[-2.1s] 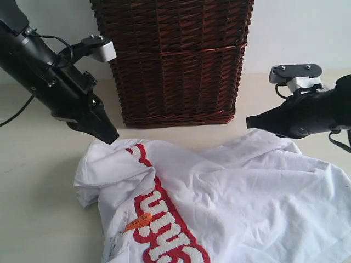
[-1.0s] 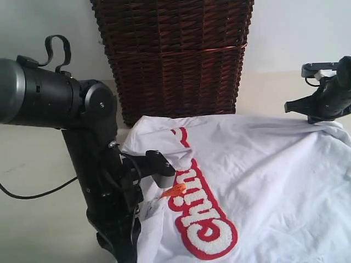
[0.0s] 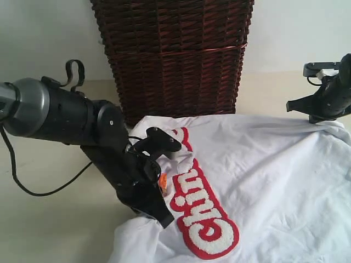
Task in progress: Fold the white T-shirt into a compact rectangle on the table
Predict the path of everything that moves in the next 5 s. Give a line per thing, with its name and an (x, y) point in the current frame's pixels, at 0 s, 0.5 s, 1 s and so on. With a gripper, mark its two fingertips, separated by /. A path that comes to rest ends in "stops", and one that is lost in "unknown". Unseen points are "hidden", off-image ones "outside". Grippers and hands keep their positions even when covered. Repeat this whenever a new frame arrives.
white T-shirt with red lettering: (239, 193) (220, 197) (215, 197) (214, 196) (199, 194) (184, 191) (181, 191) (181, 189) (181, 185) (181, 180) (178, 173)
robot's left gripper: (157, 213)/(160, 217) (87, 210)/(90, 211) (33, 188)/(57, 194) (99, 158)/(126, 157) (109, 142)/(111, 142) (36, 126)/(58, 126) (42, 145)/(63, 142) (59, 231)/(68, 257) (98, 259)/outside (85, 238)/(85, 240) (70, 136)/(81, 153)
robot's right gripper: (312, 130)/(312, 130) (312, 130)/(312, 130) (312, 130)/(312, 130) (297, 113)/(319, 113) (282, 95)/(303, 93) (223, 133)/(236, 132) (215, 189)/(215, 189) (230, 184)/(230, 184) (210, 153)/(215, 150) (213, 157)/(218, 154) (213, 159)/(219, 156)

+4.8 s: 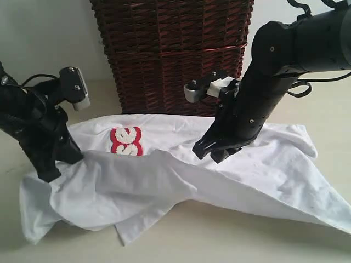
white T-shirt with red lettering: (178, 173) (178, 174) (178, 174) (178, 174) (178, 181) (177, 189) (178, 195) (178, 195) (178, 195) (178, 195) (174, 195)
robot's left gripper: (78, 154)/(79, 158) (82, 137)/(97, 157) (143, 219)/(149, 261) (129, 244)/(130, 249) outside outside outside outside (62, 239)/(63, 240) (42, 213)/(66, 213) (37, 213)/(47, 213)
robot's right gripper: (213, 159)/(219, 155) (214, 158)/(220, 154) (232, 147)/(238, 143) (232, 147)/(238, 143) (232, 146)/(238, 143) (231, 144)/(236, 140) stops

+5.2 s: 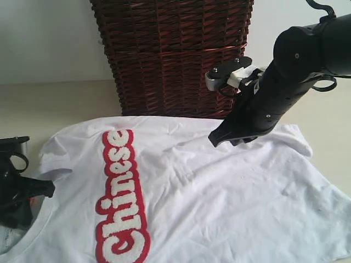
white T-shirt with red lettering: (171, 196) (154, 198) (154, 198) (154, 198) (154, 198) (154, 198) (153, 199) (152, 199) (155, 201) (162, 204) (162, 204)
robot's left gripper: (15, 228)/(29, 227) outside/(6, 140) (22, 139)/(53, 136) (56, 145)/(60, 145) (50, 112)/(50, 112) (53, 121)/(83, 130) (69, 143)/(86, 147) (70, 130)/(73, 130) (88, 181)/(97, 190) (87, 147)/(107, 166) (57, 161)/(82, 170)
robot's right gripper: (230, 141)/(236, 138) (228, 138)/(234, 135) (226, 134)/(231, 131) (224, 135)/(230, 132) (224, 136)/(230, 133) (225, 137)/(231, 134) stops

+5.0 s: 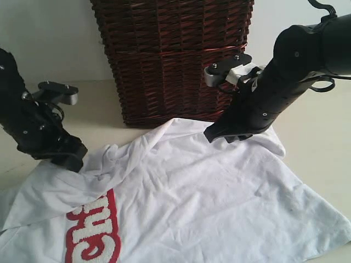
white T-shirt with red lettering: (162, 204) (162, 204) (168, 206) (173, 207) (173, 207) (169, 205) (153, 195) (141, 188) (145, 193) (144, 193) (138, 192)
robot's left gripper: (57, 161)/(82, 170) (70, 183)/(71, 183) (95, 217)/(106, 228) (79, 179)/(99, 197) (99, 192)/(119, 207) (104, 196)/(106, 198) (66, 126)/(67, 128) (68, 58)/(68, 61) (20, 71)/(38, 87) (51, 120)/(51, 120) (18, 232)/(18, 232)
robot's right gripper: (225, 138)/(231, 136) (226, 139)/(231, 136) (226, 139)/(231, 136) (226, 139)/(231, 136) (226, 139)/(231, 136) (225, 139)/(231, 137) (225, 140)/(231, 137) (225, 142)/(231, 139) (226, 143)/(231, 140) (224, 139)/(230, 136) (225, 119)/(230, 117)

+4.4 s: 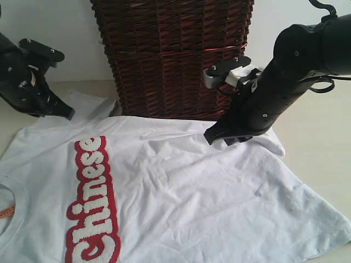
white T-shirt with red lettering: (145, 193) (139, 192) (134, 192) (129, 192) (132, 192) (134, 192) stops
robot's left gripper: (44, 112)/(47, 113) (23, 223)/(24, 223) outside (17, 154)/(35, 151) (85, 159)/(100, 158) (133, 199)/(147, 208) (73, 146)/(90, 148) (74, 142)/(75, 142) stops
robot's right gripper: (225, 141)/(231, 138) (224, 125)/(229, 123) (233, 130)/(237, 128) (252, 143)/(262, 142) (250, 137)/(259, 135) (251, 132)/(265, 130) (276, 162)/(290, 160) (296, 207)/(297, 207) (279, 214)/(279, 214) (250, 230)/(250, 230) (274, 245)/(274, 245)

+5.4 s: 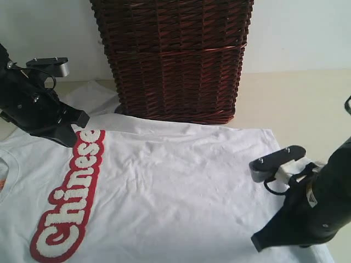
robot's left gripper: (75, 142)/(75, 142) (74, 144)/(75, 144) (69, 143)/(72, 144) outside outside/(2, 149) (22, 103)/(37, 147) (17, 131)/(2, 177) outside outside outside outside
robot's right gripper: (285, 237)/(285, 237) (290, 186)/(290, 186) (296, 162)/(296, 162) (277, 123)/(277, 123) stops

